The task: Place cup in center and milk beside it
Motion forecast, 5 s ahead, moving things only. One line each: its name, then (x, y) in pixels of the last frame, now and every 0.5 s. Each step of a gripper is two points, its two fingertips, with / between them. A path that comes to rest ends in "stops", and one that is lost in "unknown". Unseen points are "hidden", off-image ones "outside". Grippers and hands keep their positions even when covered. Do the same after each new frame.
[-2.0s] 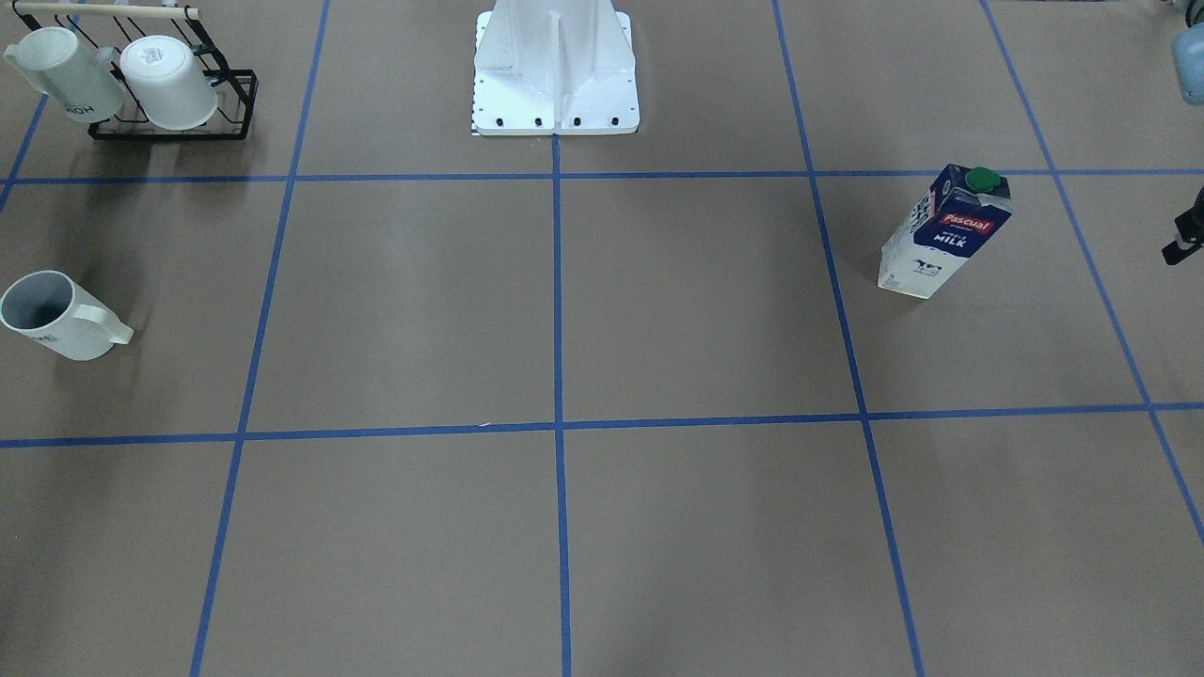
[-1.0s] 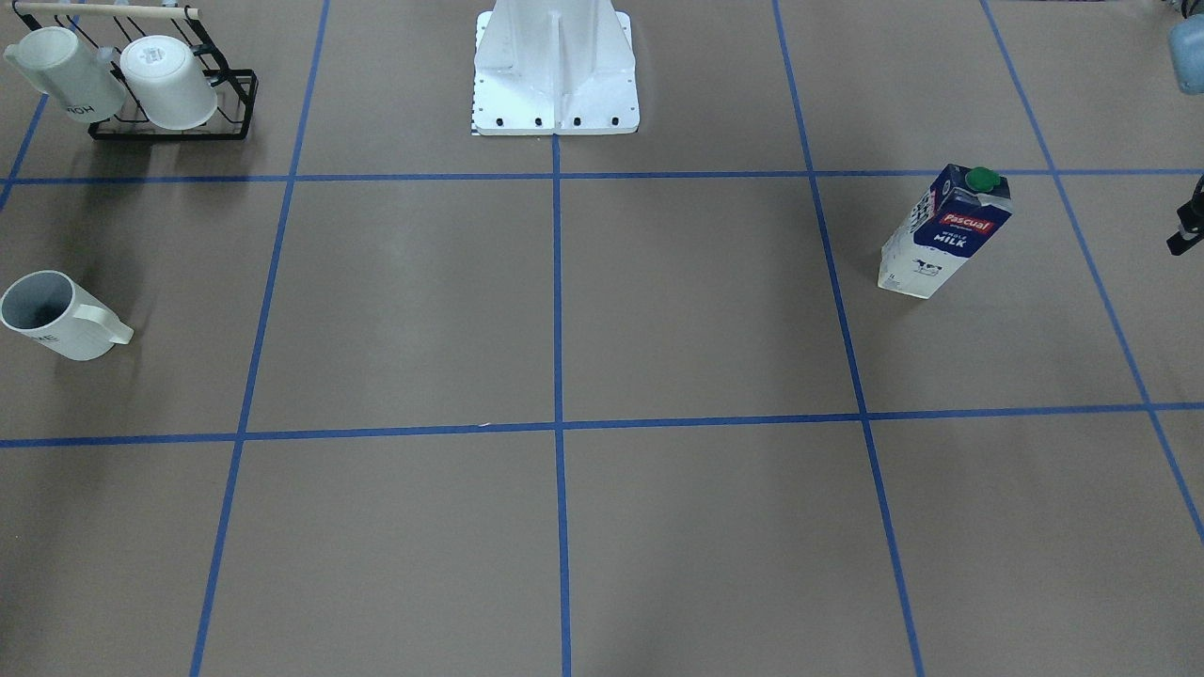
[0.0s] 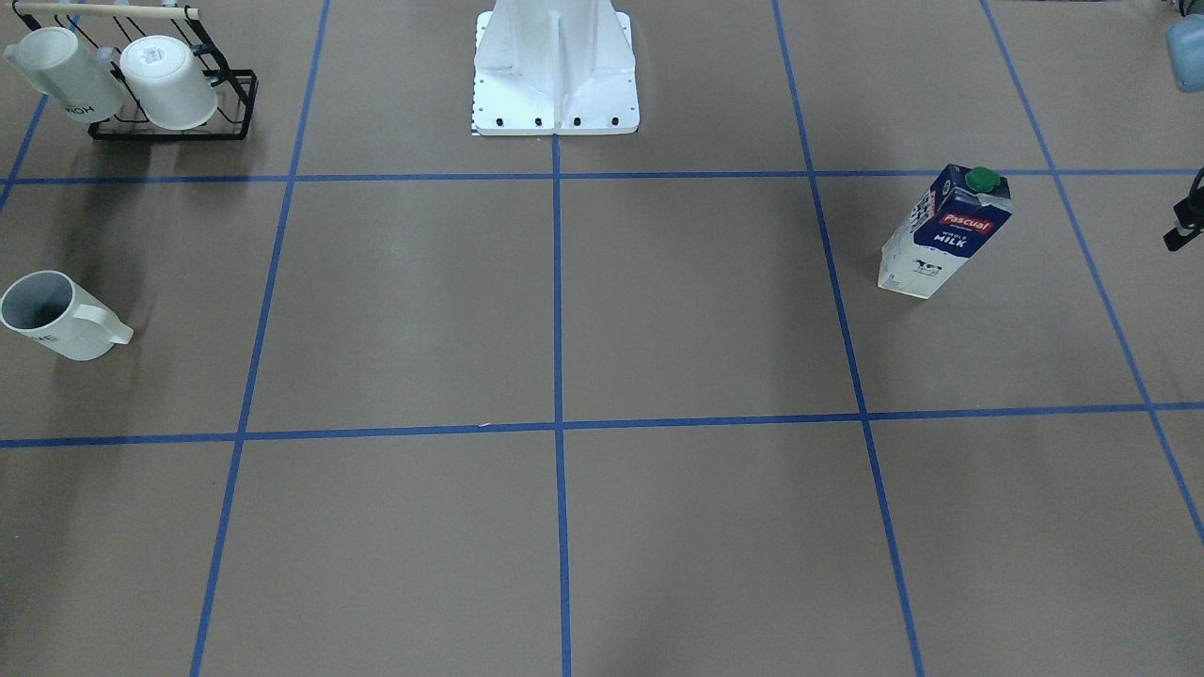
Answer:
white mug with grey interior: (64, 316) (64, 316) (64, 316) (64, 316) (71, 315) (151, 320) (332, 332) (447, 341) (546, 348) (548, 352) (550, 359)
robot's right gripper: outside (32, 289)/outside (44, 297)/outside (51, 314)/outside (39, 322)/(27, 324) (73, 323)/(69, 325) (302, 340)/(299, 342) (471, 356)/(468, 358) (511, 359)/(508, 361) (520, 366)/(517, 368) (527, 379)/(524, 380)

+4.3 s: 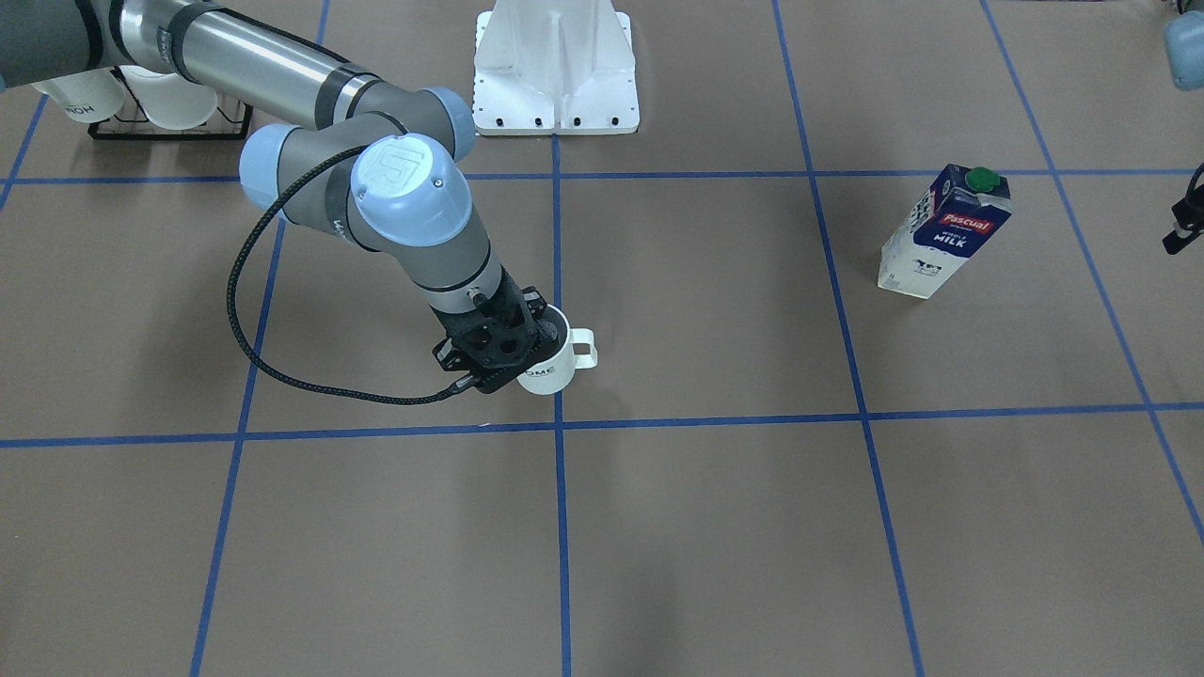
robot's left gripper: outside/(1166, 242) outside/(1165, 241) outside/(1165, 239) outside/(1165, 236) (1195, 227)/(1124, 226) (1085, 196)/(1011, 184) (1034, 201)/(960, 186) (1029, 210)/(956, 195) (1024, 212)/(951, 197) (1021, 214)/(949, 200) (1011, 217)/(940, 205)
robot's right gripper: (515, 362)/(513, 364) (527, 376)/(525, 378) (527, 380)/(524, 382) (550, 369)/(512, 393) (503, 378)/(429, 421) (360, 382)/(281, 418) (256, 377)/(175, 404) (243, 381)/(164, 406) stops

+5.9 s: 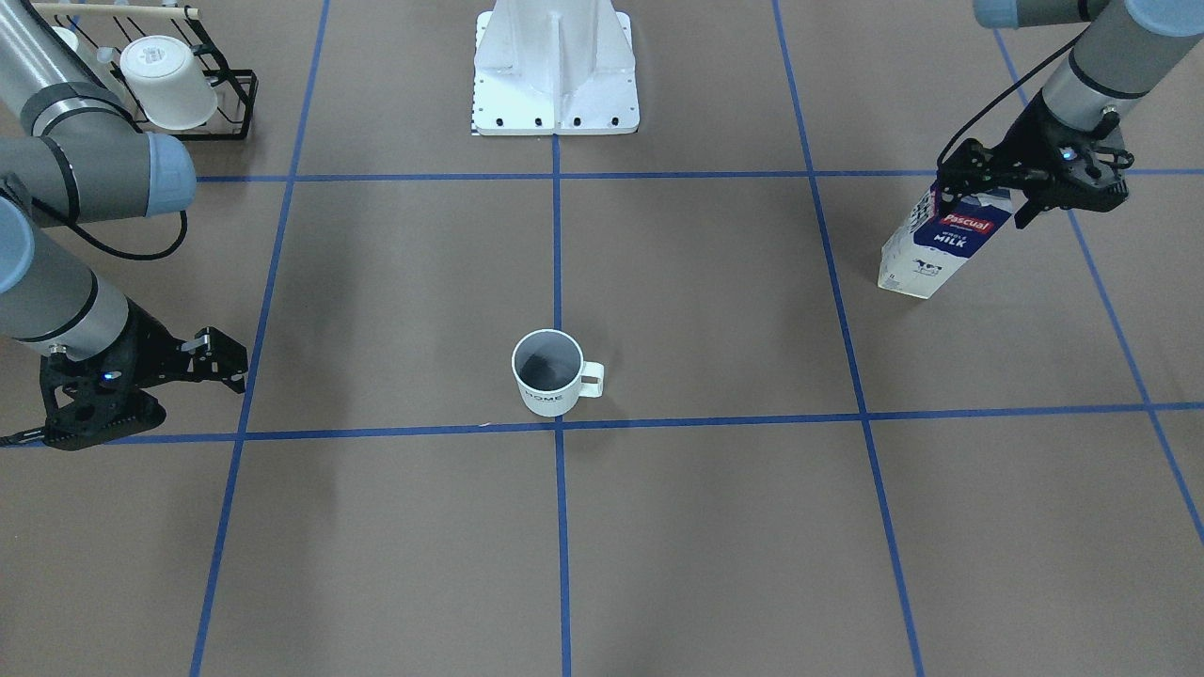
blue and white milk carton: (944, 231) (944, 231) (944, 231) (944, 232) (925, 233) (870, 232) (778, 262) (708, 303) (671, 340) (636, 377) (641, 397)
robot's left gripper: (1010, 218)/(941, 208) (995, 215)/(928, 205) (993, 215)/(928, 207) (994, 217)/(930, 210) (979, 207)/(928, 201) (924, 196)/(873, 195) (803, 227)/(750, 232) (713, 285)/(657, 292) (674, 337)/(618, 342) (666, 358)/(610, 364) (672, 369)/(614, 374)
robot's right gripper: (242, 388)/(162, 411) (218, 391)/(137, 412) (205, 393)/(123, 414) (189, 395)/(107, 414) (163, 398)/(79, 417) outside outside outside stops

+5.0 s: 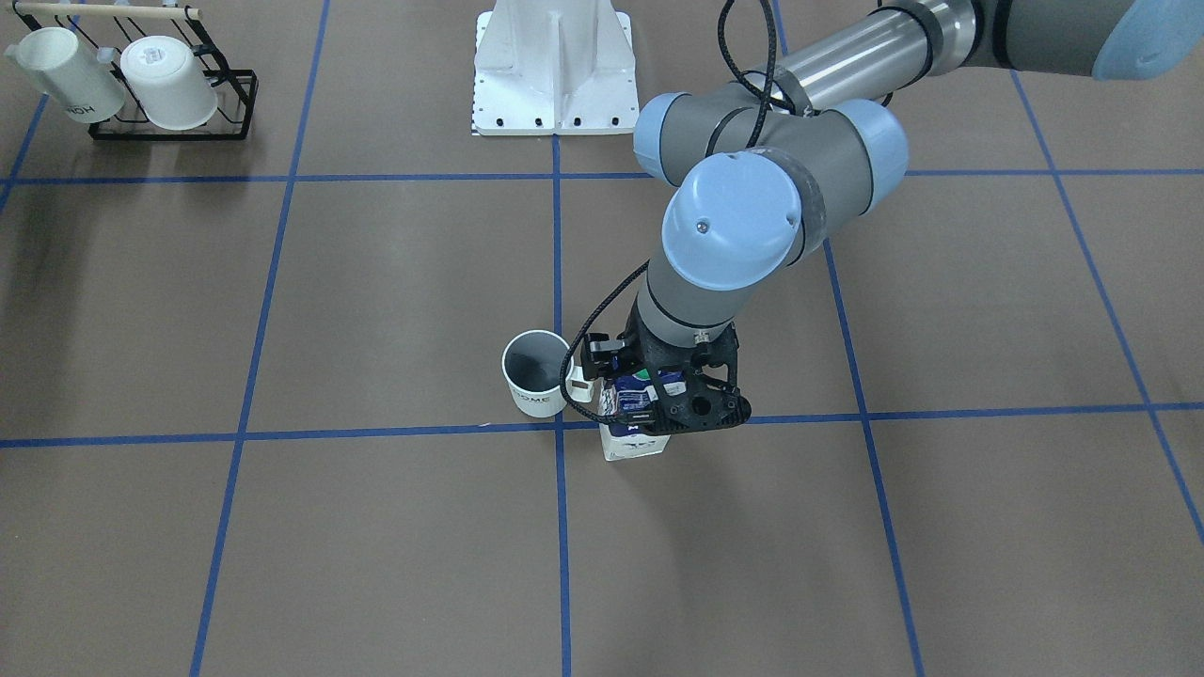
robot's left gripper: (673, 369)/(613, 375) (689, 362)/(607, 368) (804, 311)/(723, 317) (970, 274)/(890, 274) (1147, 252)/(1064, 246) outside/(1141, 229) outside/(1152, 223) outside/(1172, 216) stops

